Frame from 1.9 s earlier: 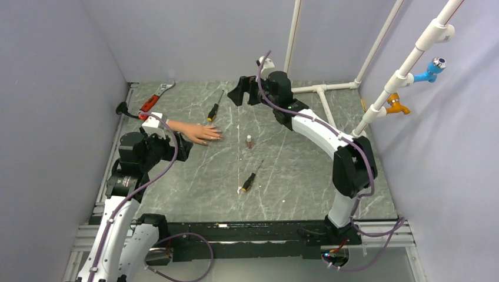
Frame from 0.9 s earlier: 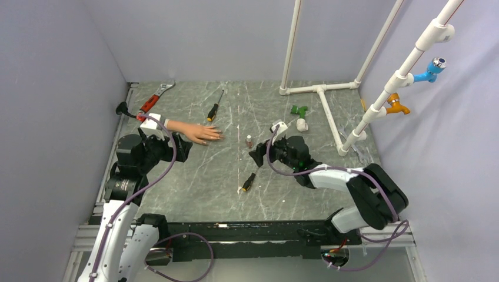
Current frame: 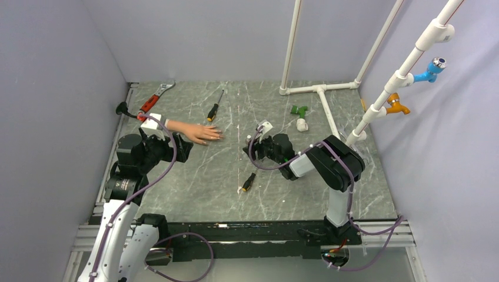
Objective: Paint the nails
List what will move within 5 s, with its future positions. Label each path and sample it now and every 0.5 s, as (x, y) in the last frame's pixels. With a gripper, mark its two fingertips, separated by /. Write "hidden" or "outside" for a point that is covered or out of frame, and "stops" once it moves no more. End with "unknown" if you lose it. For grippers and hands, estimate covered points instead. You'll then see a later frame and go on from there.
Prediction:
nail polish bottle with white cap: (249, 142) (249, 142) (249, 142) (249, 142) (241, 147) (236, 156) (232, 164) (224, 168) (222, 167) stops
robot's left gripper: (170, 139)/(192, 143) (171, 139)/(192, 143) (172, 139)/(192, 144) (173, 139)/(192, 143) (185, 139)/(198, 147) (206, 152)/(210, 167) (216, 163)/(216, 175) (218, 163)/(219, 173) (220, 166)/(221, 175) stops
robot's right gripper: (243, 148)/(253, 140) (246, 148)/(253, 143) (245, 145)/(251, 141) (244, 144)/(248, 142) (236, 146)/(238, 142) (238, 163)/(238, 158) (234, 172)/(233, 167) (225, 175)/(224, 170) (222, 173)/(221, 168) stops

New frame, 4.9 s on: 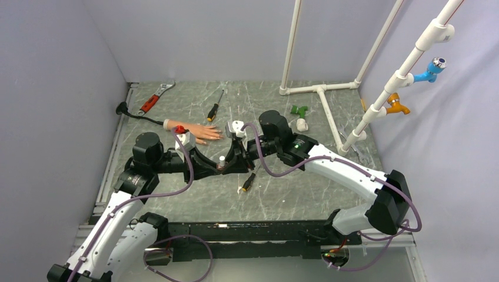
robot's left gripper: (220, 169)/(220, 171) (219, 164)/(220, 172) (219, 165)/(220, 170) (219, 164)/(220, 169) (219, 164)/(220, 169) (218, 165)/(219, 169) (218, 165)/(219, 169) (215, 161)/(218, 174) stops

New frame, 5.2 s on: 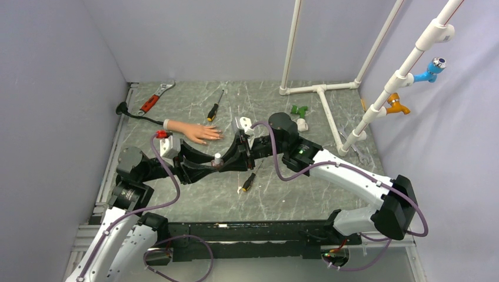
nail polish bottle with white cap: (217, 162) (217, 161) (218, 160) (214, 157) (211, 143) (212, 139) (213, 142) (212, 143) (212, 144) (215, 149) (220, 156)
robot's left gripper: (215, 159)/(217, 168) (217, 160)/(218, 167) (217, 161)/(218, 165) (213, 158)/(214, 161) (210, 147)/(212, 150) (210, 142)/(213, 144) (211, 144)/(213, 147) (210, 145)/(213, 147) (211, 146)/(213, 148) (215, 153)/(217, 156) (219, 157)/(220, 161)
robot's right gripper: (218, 168)/(218, 163) (218, 168)/(217, 164) (218, 171)/(217, 161) (221, 169)/(225, 143) (229, 156)/(240, 132) (222, 136)/(233, 122) (213, 138)/(223, 127) (210, 140)/(215, 134) (209, 139)/(211, 136) (212, 147)/(213, 144) (214, 163)/(216, 146)

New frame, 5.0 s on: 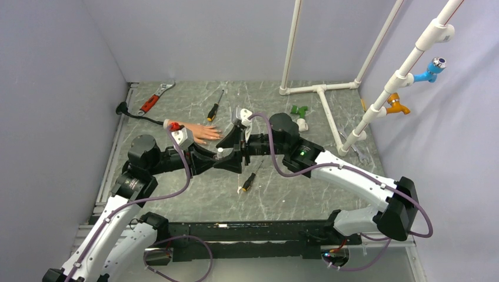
nail polish bottle with white cap: (220, 157) (218, 152) (217, 151) (217, 152) (216, 156) (219, 167) (220, 161) (218, 152) (217, 147) (218, 149) (221, 159)
robot's left gripper: (219, 157)/(220, 161) (217, 153)/(218, 156) (215, 151)/(217, 154) (215, 152)/(217, 155) (217, 157)/(218, 160) (220, 170)/(220, 173) (219, 163)/(220, 167) (217, 152)/(218, 155) (216, 147)/(217, 150) (217, 151)/(218, 154) (221, 163)/(221, 166)
robot's right gripper: (214, 164)/(216, 146) (219, 136)/(226, 128) (211, 145)/(218, 137) (208, 147)/(210, 143) (210, 152)/(211, 148) (212, 168)/(212, 164) (210, 173)/(211, 152) (211, 147)/(220, 134) (211, 142)/(214, 138) (212, 147)/(213, 145) (216, 161)/(216, 159)

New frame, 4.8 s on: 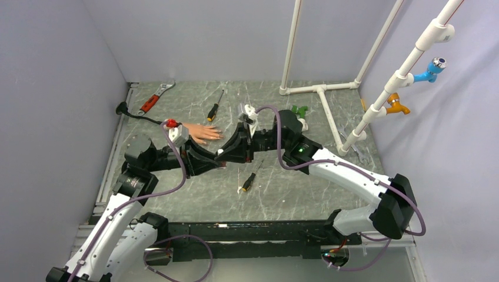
nail polish bottle with white cap: (221, 159) (221, 160) (221, 155) (216, 149) (212, 144) (210, 141) (209, 143) stops
robot's left gripper: (220, 160)/(221, 163) (221, 162)/(221, 165) (220, 157)/(221, 161) (215, 150)/(217, 153) (210, 146)/(212, 148) stops
robot's right gripper: (215, 158)/(215, 155) (219, 173)/(215, 156) (218, 161)/(222, 138) (218, 146)/(230, 127) (221, 136)/(237, 121) (216, 139)/(230, 126) (208, 139)/(219, 129) (206, 141)/(212, 135) (204, 144)/(211, 136) (203, 142)/(208, 137) (204, 143)/(206, 140)

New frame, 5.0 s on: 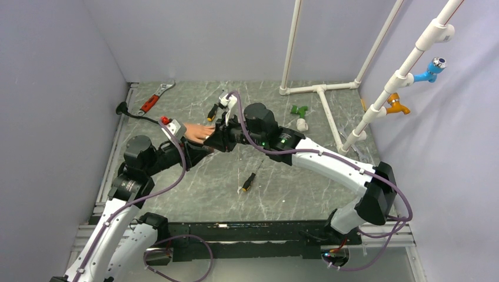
nail polish bottle with white cap: (208, 146) (214, 161) (217, 169) (214, 160) (211, 151) (208, 142) (207, 142) (208, 143) (213, 157) stops
robot's left gripper: (208, 148)/(210, 150) (216, 162)/(216, 166) (218, 170)/(217, 174) (216, 160)/(217, 164) (210, 149)/(212, 152) (207, 145)/(210, 148) (207, 144)/(209, 147) (207, 146)/(209, 148) (214, 159)/(215, 162) (216, 163)/(217, 167) (215, 157)/(216, 161)
robot's right gripper: (204, 143)/(206, 140) (211, 160)/(211, 156) (215, 179)/(211, 165) (210, 180)/(210, 153) (208, 144)/(224, 128) (202, 143)/(218, 128) (201, 139)/(209, 132) (204, 138)/(205, 137) (209, 153)/(209, 151) (210, 165)/(210, 157) (208, 173)/(212, 149)

